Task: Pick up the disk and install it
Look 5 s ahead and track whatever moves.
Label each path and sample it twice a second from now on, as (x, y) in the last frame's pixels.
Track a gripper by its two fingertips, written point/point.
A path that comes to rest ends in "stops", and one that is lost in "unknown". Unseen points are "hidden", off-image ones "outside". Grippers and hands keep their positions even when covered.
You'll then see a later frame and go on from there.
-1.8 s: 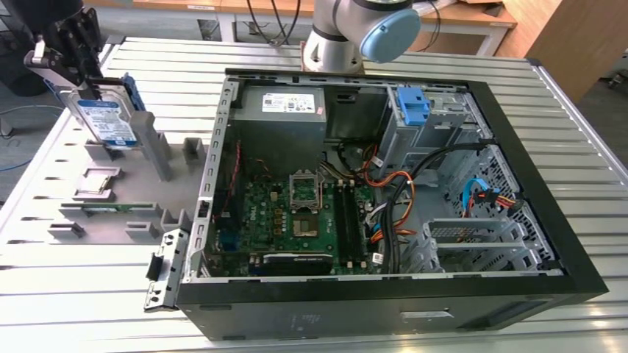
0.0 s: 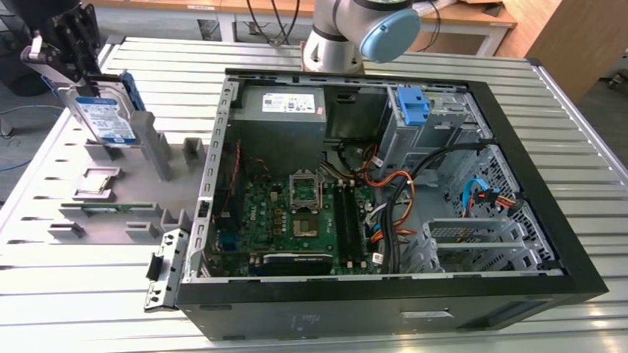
hard disk in blue caddy: (101, 114) (100, 112) (100, 111) (99, 110) (98, 108) (97, 106) (96, 104) (95, 102) stops
black robot gripper: (87, 95)/(93, 89) (86, 93)/(92, 88) (85, 92)/(91, 86) (85, 90)/(90, 84) (84, 89)/(89, 83) (82, 87)/(88, 81) (81, 84)/(87, 79) (80, 82)/(86, 76) stops

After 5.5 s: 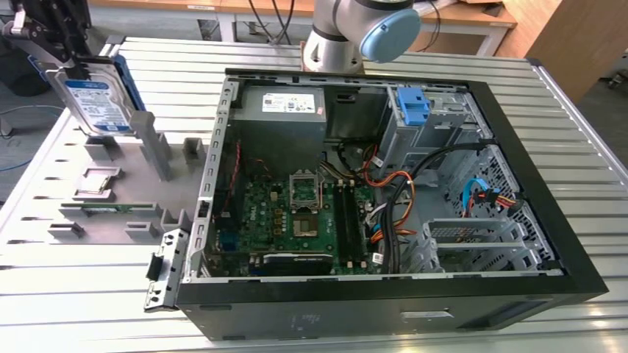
hard disk in blue caddy: (93, 97) (93, 96) (93, 95) (92, 94) (91, 92) (89, 88) (87, 85) (85, 82) (84, 80) stops
black robot gripper: (77, 77)/(83, 72) (77, 77)/(83, 71) (77, 76)/(83, 70) (77, 76)/(83, 70) (75, 72)/(80, 66) (72, 68)/(78, 62) (70, 64)/(76, 58) (67, 60)/(73, 54) (66, 58)/(72, 52) (65, 56)/(71, 50) (64, 53)/(69, 47)

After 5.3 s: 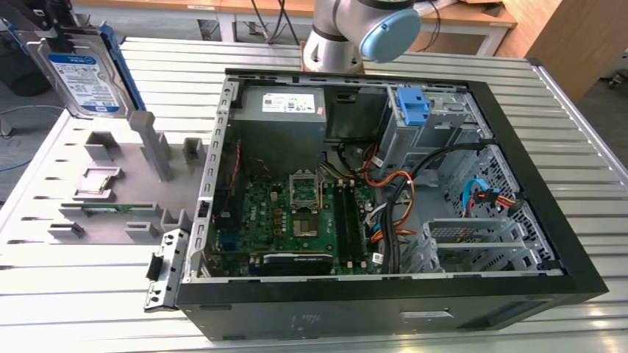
hard disk in blue caddy: (81, 75) (80, 72) (79, 70) (77, 68) (76, 66) (75, 64) (74, 62) (72, 58) (71, 55) stops
black robot gripper: (63, 52)/(69, 46) (61, 49)/(67, 43) (59, 46)/(65, 40) (58, 43)/(64, 37) (56, 41)/(62, 36) (55, 40)/(61, 34) (53, 36)/(59, 30) (51, 32)/(56, 26) (49, 29)/(54, 24) stops

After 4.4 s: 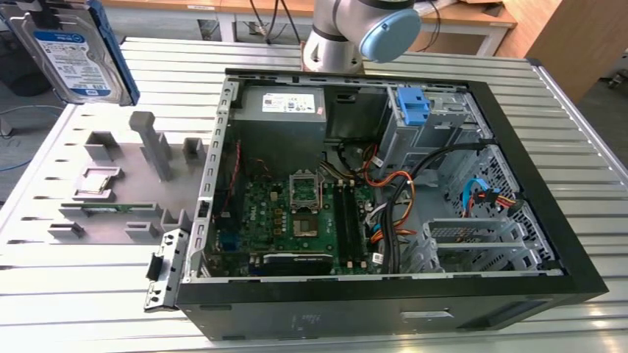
hard disk in blue caddy: (70, 54) (69, 52) (68, 51) (67, 50) (67, 48) (66, 47) (65, 46) (63, 42) (59, 35) (56, 27) (54, 22)

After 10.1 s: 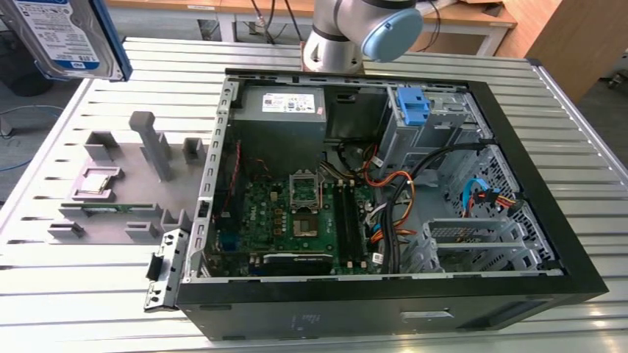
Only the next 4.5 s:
hard disk in blue caddy: (55, 20) (53, 14) (51, 10) (51, 9) (50, 8) (52, 7) (56, 7) (60, 8) (64, 8) (67, 8)

